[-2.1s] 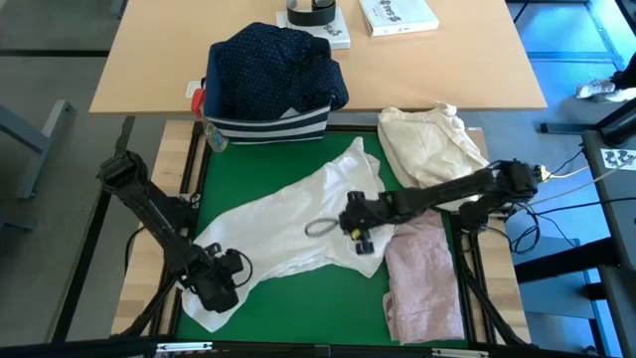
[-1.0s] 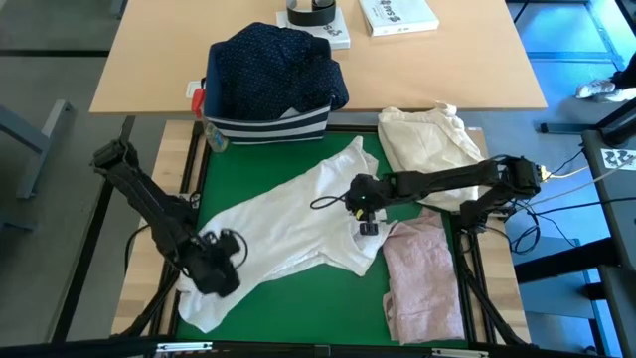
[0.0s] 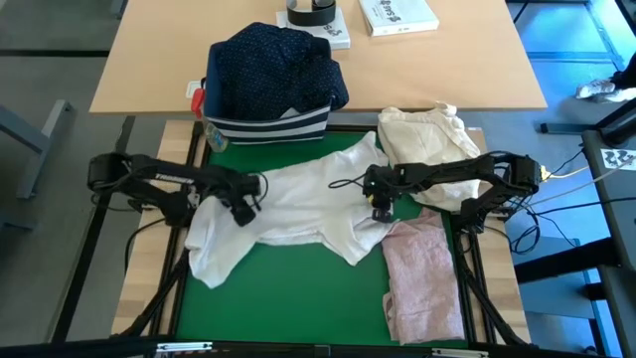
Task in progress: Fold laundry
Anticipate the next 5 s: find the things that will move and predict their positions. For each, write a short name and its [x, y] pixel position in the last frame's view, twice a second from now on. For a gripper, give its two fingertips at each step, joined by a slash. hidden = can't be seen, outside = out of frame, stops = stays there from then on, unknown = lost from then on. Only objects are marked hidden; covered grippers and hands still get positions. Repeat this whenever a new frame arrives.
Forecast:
robot's left gripper: [233, 201]/[238, 208] [247, 187]/[252, 195] [286, 214]/[288, 223] [280, 235]/[282, 244] [264, 233]/[266, 242] [304, 257]/[305, 267] [325, 277]/[328, 288] [317, 269]/[321, 280] [312, 276]/[313, 284] [311, 279]/[311, 280] [308, 287]/[308, 288]
robot's right gripper: [374, 206]/[376, 199] [360, 216]/[360, 208] [383, 242]/[383, 235] [408, 258]/[409, 250] [414, 257]/[414, 249] [391, 258]/[389, 249] [381, 255]/[379, 244] [381, 260]/[378, 241] [377, 269]/[373, 251] [362, 272]/[358, 259] [360, 266]/[357, 256]

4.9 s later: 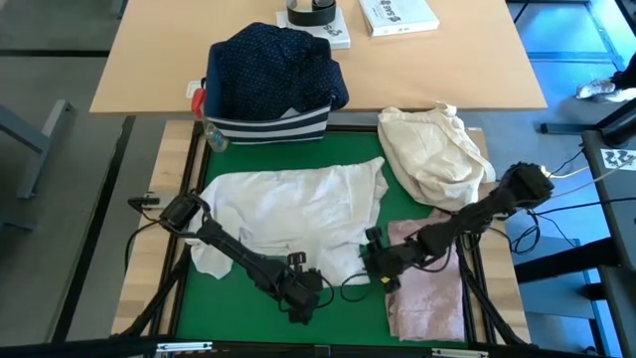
robot's left gripper: [307, 288]/[307, 288] [308, 286]/[308, 287] [308, 288]/[308, 289] [310, 292]/[310, 294] [304, 299]/[305, 308] [313, 290]/[314, 297] [317, 290]/[317, 294] [318, 292]/[318, 296] [317, 295]/[316, 304] [318, 295]/[317, 301] [316, 294]/[316, 296]
robot's right gripper: [362, 267]/[359, 256] [360, 271]/[358, 265] [360, 266]/[359, 266] [370, 274]/[370, 274] [368, 278]/[368, 278] [368, 275]/[368, 274] stops

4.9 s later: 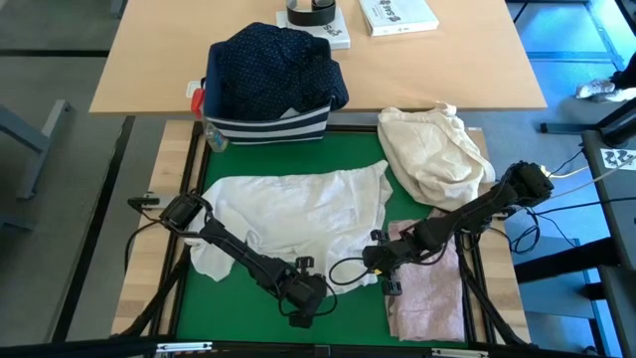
white shirt: [298, 225] [298, 226] [298, 228] [298, 235] [298, 235] [298, 235] [298, 235] [299, 248] stops
robot's left gripper: [317, 292]/[317, 295] [311, 295]/[311, 295] [302, 296]/[302, 296] [301, 297]/[301, 297] [302, 296]/[302, 297] [302, 296]/[302, 296] [301, 296]/[301, 296] [294, 307]/[294, 307] [290, 312]/[289, 315] [293, 325]/[290, 336] [293, 324]/[289, 335]
robot's right gripper: [368, 272]/[368, 272] [367, 273]/[367, 273] [368, 280]/[368, 280] [367, 285]/[368, 276] [354, 307]/[353, 296] [349, 303]/[348, 297] [350, 301]/[350, 300] [357, 327]/[357, 327] [350, 347]/[350, 346] [359, 356]/[356, 345] [352, 351]/[348, 338]

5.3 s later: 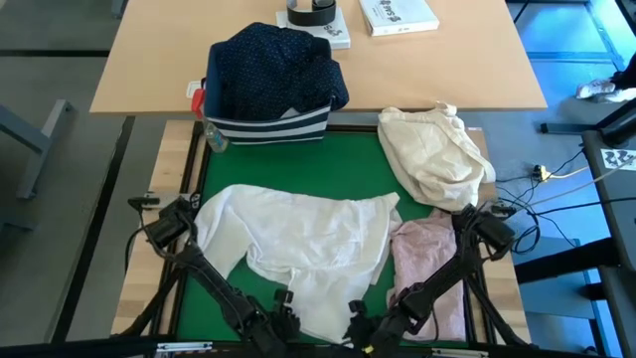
white shirt: [300, 252] [300, 252] [300, 252] [301, 254] [299, 253] [297, 249] [296, 246] [295, 245] [295, 245] [292, 249] [285, 257]
robot's left gripper: [296, 319]/[294, 328] [296, 321]/[296, 321] [296, 321]/[296, 321] [294, 342]/[294, 342] [297, 313]/[297, 313] [303, 279]/[303, 279] [305, 267]/[305, 270] [292, 253]/[294, 262] [256, 252]/[258, 260] [243, 305]/[246, 311] [276, 331]/[279, 336]
robot's right gripper: [346, 350]/[342, 337] [349, 352]/[345, 339] [347, 341]/[345, 332] [360, 341]/[360, 340] [364, 322]/[364, 322] [366, 285]/[366, 284] [362, 271]/[363, 268] [365, 274]/[369, 262] [347, 278]/[352, 266] [353, 255]/[357, 244] [346, 220]/[344, 209]

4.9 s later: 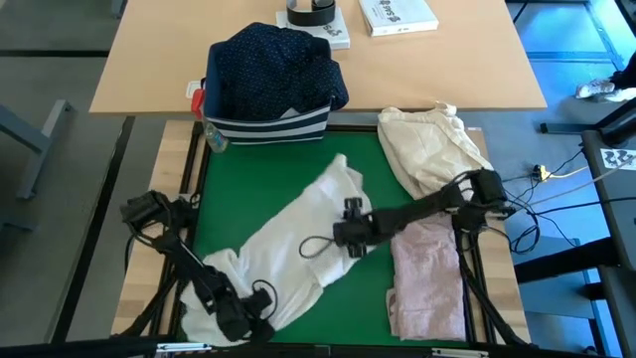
white shirt: [285, 257] [284, 257] [283, 255] [293, 251] [305, 247] [307, 245] [313, 241] stops
robot's left gripper: [269, 334]/[273, 338] [282, 284]/[285, 288] [256, 267]/[258, 272] [278, 273]/[279, 277] [270, 264]/[270, 269] [253, 251]/[254, 256] [257, 256]/[258, 261] [272, 260]/[272, 266] [285, 273]/[284, 280] [272, 344]/outside [268, 338]/[264, 351]
robot's right gripper: [347, 228]/[346, 217] [338, 211]/[339, 199] [341, 204]/[345, 194] [354, 167]/[358, 158] [332, 204]/[335, 194] [343, 220]/[349, 211] [342, 194]/[348, 186] [328, 250]/[330, 238] [346, 320]/[343, 306] outside/[368, 352] outside/[363, 347]

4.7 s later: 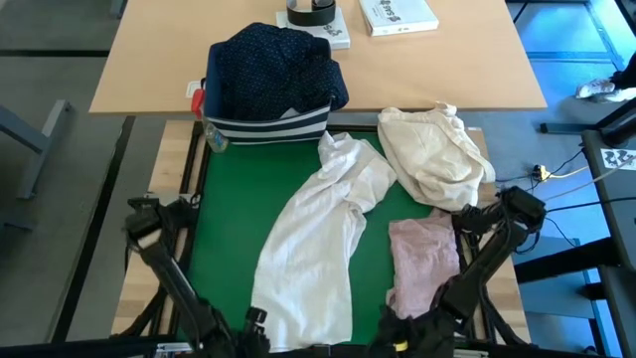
robot's left gripper: [267, 344]/outside [266, 330]/[262, 342] [263, 334]/[263, 335] [266, 330]/[265, 331] [265, 326]/[265, 326] [261, 306]/[261, 306] [254, 305]/[254, 305] [240, 298]/[240, 298] [246, 303]/[245, 303] stops
robot's right gripper: outside/[366, 351] outside/[358, 344] [341, 347]/[338, 332] [334, 339]/[332, 325] [337, 326]/[337, 325] [342, 311]/[342, 311] [320, 334]/[320, 333] [299, 334]/[299, 325] [282, 343]/[284, 325] [290, 343]/[293, 329] [282, 336]/[283, 326]

